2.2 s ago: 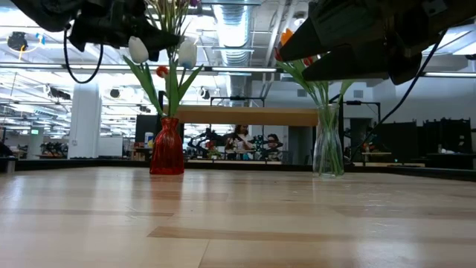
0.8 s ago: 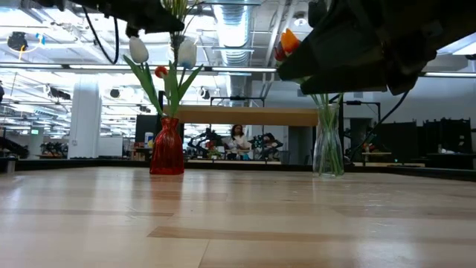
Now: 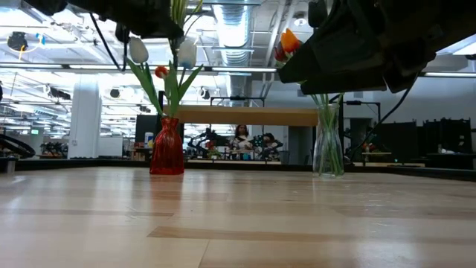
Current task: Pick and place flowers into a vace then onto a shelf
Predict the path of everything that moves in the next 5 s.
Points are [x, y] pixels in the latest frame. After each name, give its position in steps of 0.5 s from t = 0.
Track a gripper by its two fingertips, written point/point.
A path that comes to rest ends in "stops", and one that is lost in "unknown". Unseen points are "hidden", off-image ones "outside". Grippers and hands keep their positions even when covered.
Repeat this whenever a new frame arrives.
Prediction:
purple flower bunch: [177, 11] [178, 15] [178, 18] [180, 21] [180, 27] [179, 33] [178, 40] [173, 42] [170, 46] [173, 57] [173, 58]
robot's left gripper: [183, 34]/[183, 34] [183, 41]/[183, 41] [183, 41]/[183, 41] [184, 44]/[184, 44] [183, 44]/[185, 44] [186, 41]/[191, 40] [182, 49]/[189, 48] [175, 44]/[180, 42] [165, 48]/[168, 47] [155, 53]/[155, 49] [147, 51]/[144, 47]

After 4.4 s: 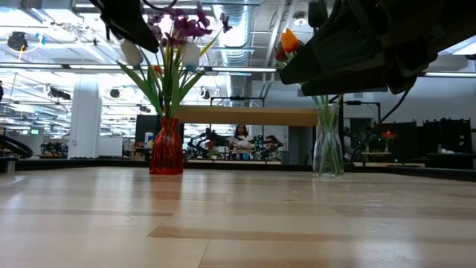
robot's left gripper: [157, 52]/[157, 48] [146, 52]/[144, 48] [140, 40]/[136, 34] [137, 1]/outside outside outside outside outside outside outside outside
robot's right gripper: [283, 79]/[303, 92] [283, 79]/[303, 92] [283, 79]/[303, 91] [284, 83]/[302, 95] [247, 28]/[271, 50] outside/[355, 2] [344, 100]/[367, 106] [338, 118]/[364, 123] [341, 111]/[363, 109] [377, 112]/[391, 108] [372, 81]/[379, 92]

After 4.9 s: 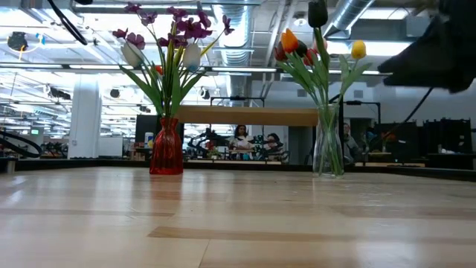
robot's right gripper: [379, 70]/[385, 81] [340, 100]/[352, 107] [332, 112]/[346, 115] [327, 116]/[347, 119] [323, 122]/[345, 125] [318, 124]/[338, 125] [316, 124]/[335, 126] [315, 123]/[334, 125] stops

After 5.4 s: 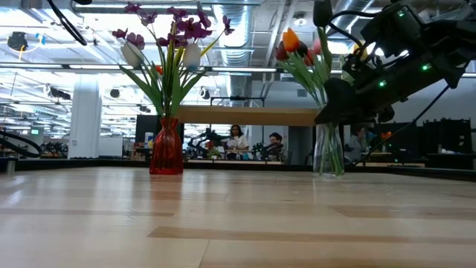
clear glass vase: [329, 141] [330, 140] [328, 139] [324, 136] [321, 131] [320, 118] [317, 102] [308, 77] [300, 57] [297, 73] [295, 88]
robot's right gripper: [316, 122]/[332, 124] [318, 122]/[330, 124] [317, 122]/[328, 124] [309, 111]/[320, 114] [305, 106]/[314, 109] [303, 100]/[312, 104] [306, 74]/[314, 80] [295, 40]/[302, 47] [289, 31]/[296, 36] [292, 49]/[299, 54] [285, 68]/[292, 71]

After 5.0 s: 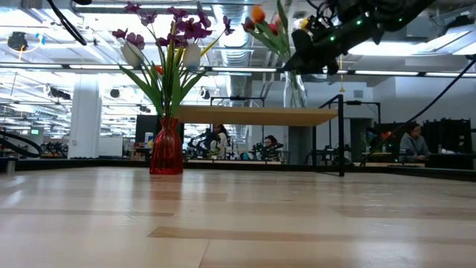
robot's left gripper: outside outside outside outside outside [111, 11]/[110, 6] [77, 0]/outside [105, 61]/[107, 57] [135, 121]/[139, 121] [136, 130]/[144, 129] [145, 122]/[159, 125]
robot's right gripper: [284, 69]/[291, 72] [282, 71]/[290, 75] [283, 76]/[293, 80] [290, 71]/[300, 75] [308, 51]/[314, 61] [324, 14]/[325, 32] [355, 8]/[352, 30] [383, 10]/[378, 32] [387, 10]/[380, 32] stops

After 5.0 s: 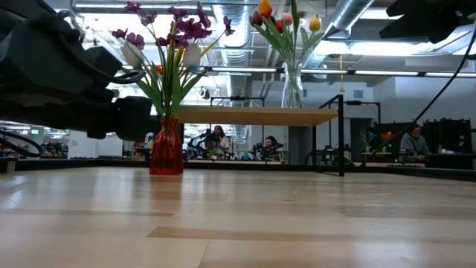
robot's left gripper: [145, 122]/[159, 125] [146, 118]/[159, 120] [115, 93]/[122, 90] [127, 103]/[126, 99] [134, 98]/[135, 96] [142, 98]/[141, 95] [135, 132]/[139, 125] [142, 130]/[149, 124] [137, 124]/[147, 118] [136, 127]/[148, 124] [135, 144]/[146, 145]
robot's right gripper: [388, 13]/[381, 34] [389, 13]/[381, 35] [388, 13]/[381, 35] [384, 17]/[378, 38] [379, 33]/[374, 49] [380, 34]/[374, 48] [380, 36]/[375, 49] [383, 38]/[376, 52] [385, 42]/[377, 54] [386, 47]/[378, 56] [387, 49]/[379, 58]

